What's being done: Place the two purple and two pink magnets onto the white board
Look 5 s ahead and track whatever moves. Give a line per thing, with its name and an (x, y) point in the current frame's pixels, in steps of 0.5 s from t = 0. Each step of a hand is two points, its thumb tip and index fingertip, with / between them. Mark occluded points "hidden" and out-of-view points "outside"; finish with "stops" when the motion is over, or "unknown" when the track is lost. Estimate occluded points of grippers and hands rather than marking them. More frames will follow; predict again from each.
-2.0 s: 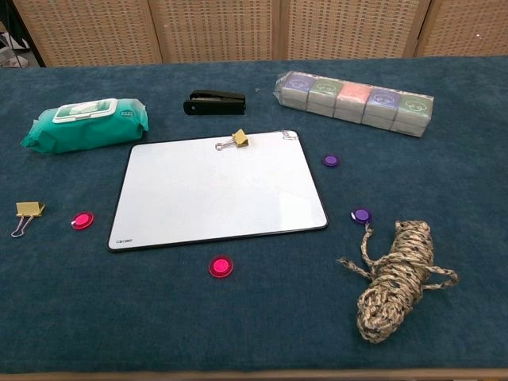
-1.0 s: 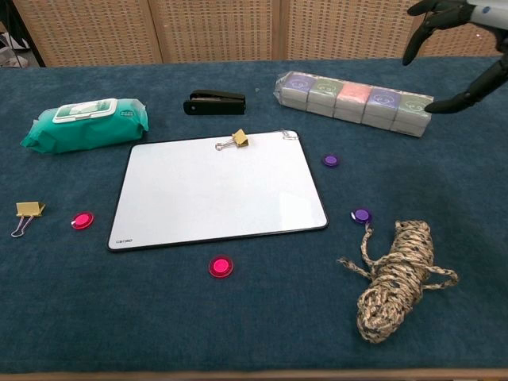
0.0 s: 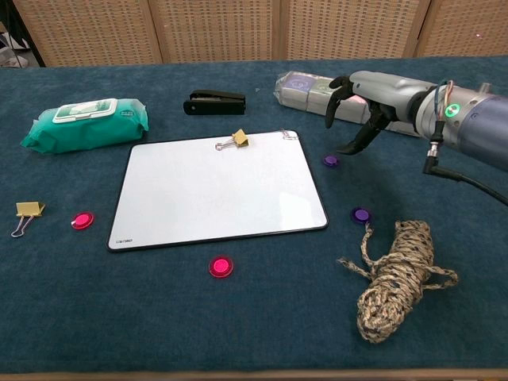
purple round magnet: (331, 160) (331, 160) (331, 160) (331, 160) (324, 157) (307, 149) (278, 154) (262, 163) stops
right robot hand: (338, 150)/(328, 126) (333, 163)/(325, 141) (331, 167)/(323, 148) (333, 167)/(326, 151) (327, 165)/(321, 151) (312, 158)/(306, 143) (282, 162)/(276, 147) (268, 167)/(255, 144) (304, 167)/(284, 139) (345, 187)/(321, 156) (354, 209)/(336, 182)

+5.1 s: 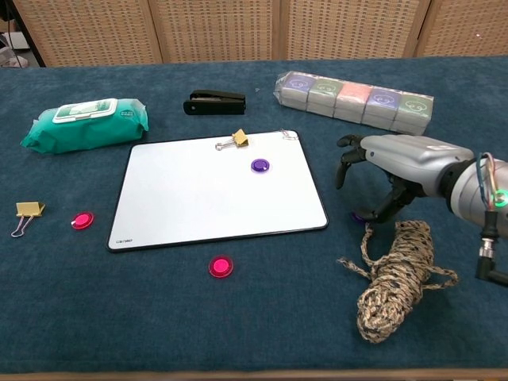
purple round magnet: (361, 215) (361, 215) (360, 214) (360, 214) (360, 213) (358, 211) (356, 206) (300, 181) (252, 177) (245, 179) (264, 191)
right robot hand: (355, 213)/(338, 187) (357, 227)/(336, 199) (362, 225)/(344, 198) (364, 226)/(348, 201) (365, 225)/(351, 202) (366, 222)/(352, 202) (364, 216)/(352, 197) (307, 191)/(297, 172) (258, 186)/(249, 168) (251, 188)/(243, 171) (269, 201)/(260, 179)

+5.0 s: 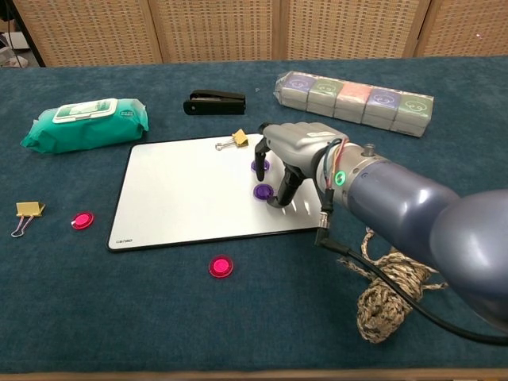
right robot hand: (269, 201)/(260, 179) (268, 202)/(252, 156) (381, 125)/(364, 74) outside outside outside outside outside outside outside outside
left robot hand: outside outside outside outside outside (23, 272)/(107, 162) (126, 277)/(194, 215) (180, 271)/(226, 234) (201, 278)/(240, 247) (212, 282)/(243, 258) (220, 280)/(243, 261)

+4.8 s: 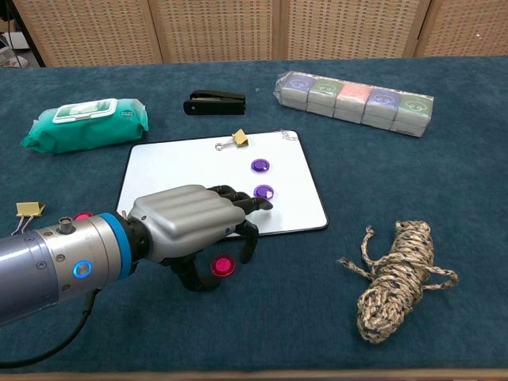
pink round magnet: (223, 266) (225, 263) (223, 262) (220, 252) (186, 197) (183, 192) (182, 194) stops
left robot hand: (218, 281)/(244, 261) (221, 279)/(243, 261) (218, 276)/(237, 258) (214, 267)/(233, 250) (183, 210)/(198, 194) (180, 204)/(195, 189) (179, 205)/(192, 188) (159, 194)/(179, 169) (86, 201)/(113, 174) (70, 223)/(95, 196) (68, 230)/(91, 205)

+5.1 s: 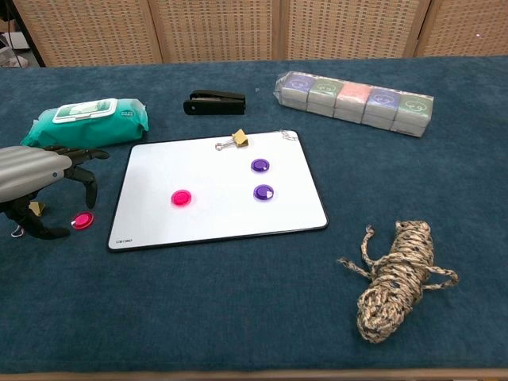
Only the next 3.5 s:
pink round magnet: (83, 220) (79, 223) (82, 218) (113, 180) (159, 157) (179, 164) (183, 170) (183, 171)
left robot hand: (67, 232)/(90, 206) (70, 232)/(85, 213) (72, 227)/(87, 208) (105, 189)/(117, 170) (152, 166)/(161, 148) (171, 173)/(180, 156) (172, 173)/(190, 144) (124, 151)/(149, 78)

